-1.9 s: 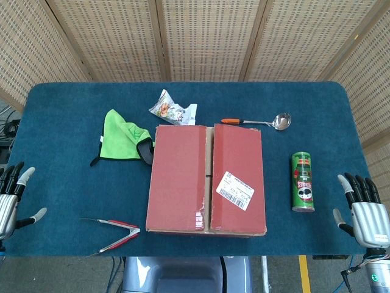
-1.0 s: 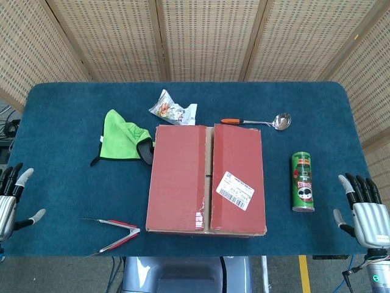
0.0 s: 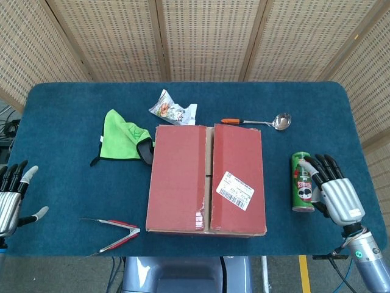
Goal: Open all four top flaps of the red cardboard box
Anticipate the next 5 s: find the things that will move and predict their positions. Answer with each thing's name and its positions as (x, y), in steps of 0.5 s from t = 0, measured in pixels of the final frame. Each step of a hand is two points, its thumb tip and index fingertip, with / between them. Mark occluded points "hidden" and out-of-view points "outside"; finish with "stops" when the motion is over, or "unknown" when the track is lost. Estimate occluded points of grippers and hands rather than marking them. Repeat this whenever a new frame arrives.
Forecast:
red cardboard box: (207, 181) (207, 181) (207, 181) (207, 181) (207, 181) (207, 181) (207, 180) (207, 179) (208, 178) (218, 177) (222, 180)
left robot hand: (48, 208)/(37, 167) (49, 207)/(39, 166) (50, 208)/(41, 166) (47, 208)/(38, 167) (45, 209)/(35, 168) (44, 208)/(34, 167) (44, 207)/(34, 166) (48, 206)/(37, 165) (50, 206)/(41, 164) (51, 205)/(43, 163) (54, 204)/(46, 162)
right robot hand: (316, 189)/(300, 162) (273, 179)/(250, 164) (239, 182)/(215, 172) (229, 183)/(208, 175) (224, 183)/(206, 177) (227, 179)/(212, 178) (235, 175)/(219, 173) (249, 168)/(234, 163) (266, 160)/(251, 155) (287, 153)/(271, 146) (303, 148)/(288, 142)

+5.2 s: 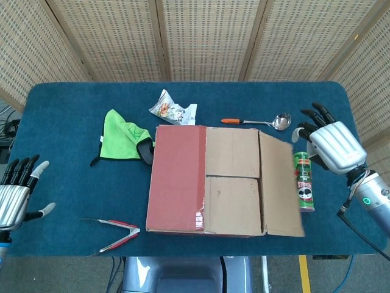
left robot hand: (55, 204)/(48, 162) (72, 200)/(68, 156) (97, 197)/(98, 150) (125, 193)/(131, 153) (156, 185)/(167, 160) (189, 187)/(197, 167) (212, 194)/(216, 177) (215, 197)/(213, 183) (212, 194)/(209, 179) (205, 189)/(200, 172) (189, 181)/(185, 164)
right robot hand: (309, 147)/(294, 141) (311, 155)/(289, 129) (305, 178)/(302, 137) (310, 188)/(311, 144) (313, 192)/(316, 149) (312, 193)/(315, 150) (313, 194)/(316, 151) (315, 195)/(319, 151) (315, 194)/(320, 150) (314, 193)/(319, 149) (309, 191)/(314, 148)

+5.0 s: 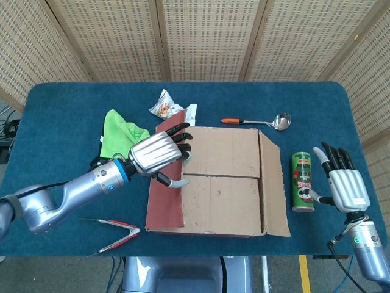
red cardboard box: (216, 178) (215, 177) (202, 180) (200, 182) (200, 182) (200, 182) (200, 182) (200, 182) (200, 181) (200, 179) (200, 172)
left robot hand: (189, 181)/(185, 164) (158, 173)/(152, 154) (126, 168)/(120, 152) (124, 169)/(130, 140) (143, 173)/(159, 135) (165, 176)/(182, 138) (168, 178)/(185, 140) (167, 175)/(184, 134) (167, 168)/(185, 122) (168, 141)/(181, 96) (173, 118)/(179, 73)
right robot hand: (309, 191)/(314, 148) (305, 190)/(309, 147) (302, 191)/(305, 147) (301, 192)/(303, 149) (302, 193)/(305, 149) (306, 192)/(308, 149) (307, 193)/(310, 149) (308, 193)/(312, 149) (309, 192)/(313, 148) (310, 192)/(314, 148) (315, 192)/(319, 148)

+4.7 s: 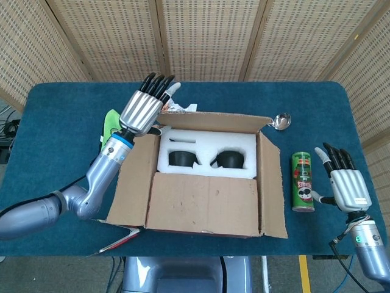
red cardboard box: (200, 177) (200, 169) (200, 166) (199, 175) stops
left robot hand: (170, 128)/(180, 84) (174, 110)/(179, 65) (165, 109)/(168, 63) (171, 124)/(171, 98) (181, 154)/(173, 139) (183, 178)/(177, 161) (185, 189)/(178, 170) (184, 189)/(177, 172) (182, 189)/(175, 173) (179, 199)/(177, 182) (179, 223)/(181, 202)

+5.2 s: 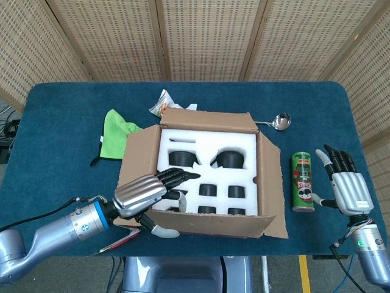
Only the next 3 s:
red cardboard box: (199, 176) (199, 180) (199, 196) (199, 191) (199, 195) stops
left robot hand: (179, 234)/(182, 212) (175, 256)/(181, 235) (170, 250)/(175, 230) (152, 225)/(154, 200) (107, 190)/(103, 156) (65, 196)/(53, 167) (54, 209)/(40, 180)
right robot hand: (313, 195)/(317, 150) (313, 195)/(317, 151) (313, 195)/(317, 151) (313, 195)/(317, 151) (313, 195)/(317, 151) (317, 195)/(325, 153) (322, 200)/(333, 159)

